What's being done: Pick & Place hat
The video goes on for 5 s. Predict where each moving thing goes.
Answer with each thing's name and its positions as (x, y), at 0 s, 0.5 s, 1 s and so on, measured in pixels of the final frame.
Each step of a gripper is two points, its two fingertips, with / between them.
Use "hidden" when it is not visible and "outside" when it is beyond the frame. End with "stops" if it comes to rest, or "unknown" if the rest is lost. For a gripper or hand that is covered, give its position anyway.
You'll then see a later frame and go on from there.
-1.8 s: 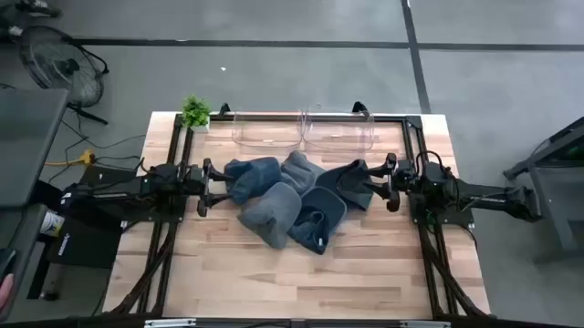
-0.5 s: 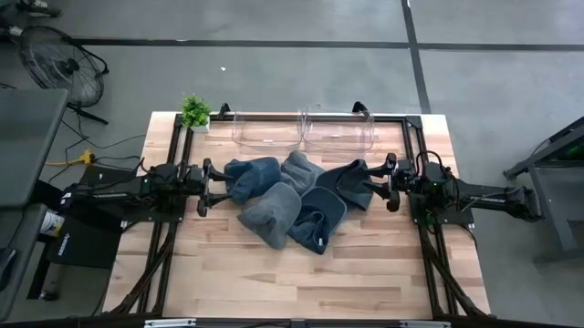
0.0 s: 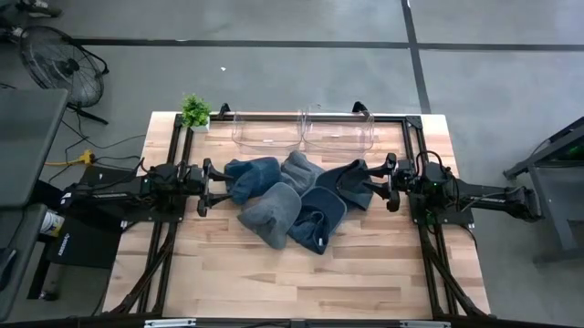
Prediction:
robot's right gripper: (363, 183)/(363, 172) (363, 183)/(363, 172) (363, 179)/(363, 169) (364, 177)/(363, 170) (363, 179)/(363, 171) (361, 185)/(361, 175) (358, 197)/(360, 191) (351, 205)/(356, 205) (342, 214)/(348, 214) (332, 214)/(339, 215) (334, 215)/(335, 216)

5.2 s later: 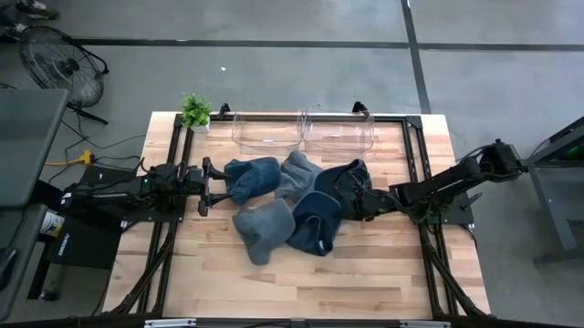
navy blue cap: (314, 223) (314, 218) (319, 198) (330, 168) (347, 129) (344, 124) (341, 119) stops
robot's right gripper: (333, 216)/(334, 216) (331, 211)/(331, 211) (340, 193)/(340, 193) (351, 164)/(351, 164) (370, 127)/(370, 127) (366, 103)/(366, 103) (359, 106)/(359, 106) (354, 111)/(354, 111) (355, 109)/(356, 108) stops

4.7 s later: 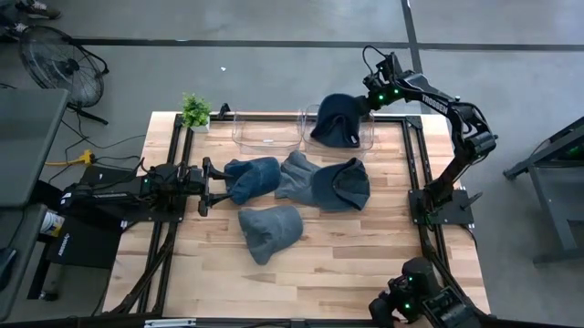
robot's right gripper: (354, 109)/(356, 108) (355, 106)/(360, 104) (360, 100)/(365, 96) (354, 128)/(353, 118) (344, 154)/(342, 145) (336, 166)/(333, 157) (330, 175)/(327, 166) (330, 175)/(328, 169) (331, 173)/(331, 173) (342, 170)/(342, 170) (343, 160)/(343, 160)

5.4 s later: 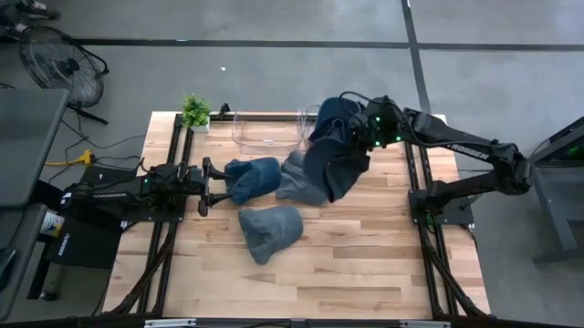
dark teal cap: (335, 168) (331, 145) (334, 125) (337, 104) (338, 102) (335, 111) (333, 116) (332, 120) stops
robot's right gripper: (338, 147)/(338, 147) (339, 126)/(339, 126) (343, 106)/(343, 105) (351, 90)/(351, 90) (353, 88)/(353, 88) (354, 100)/(354, 100) (355, 110)/(355, 110) (348, 111)/(348, 111) (346, 113)/(349, 113) (343, 114)/(350, 113) (353, 122)/(361, 119)

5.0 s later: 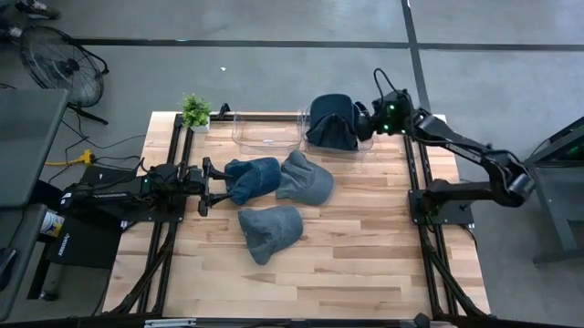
robot's right gripper: (354, 124)/(361, 121) (356, 152)/(359, 143) (361, 181)/(360, 171) (362, 190)/(359, 179) stops

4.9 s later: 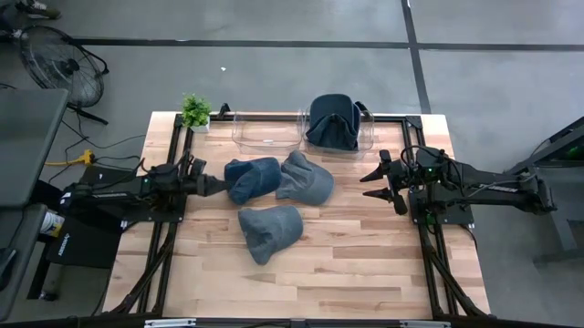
robot's left gripper: (234, 185)/(234, 186) (236, 192)/(238, 190) (227, 200)/(231, 200) (224, 199)/(229, 195) (225, 199)/(233, 194) (226, 197)/(235, 188) (229, 199)/(237, 190) (233, 197)/(240, 187) (239, 194)/(244, 183) (240, 192)/(242, 188) (242, 189)/(243, 189)

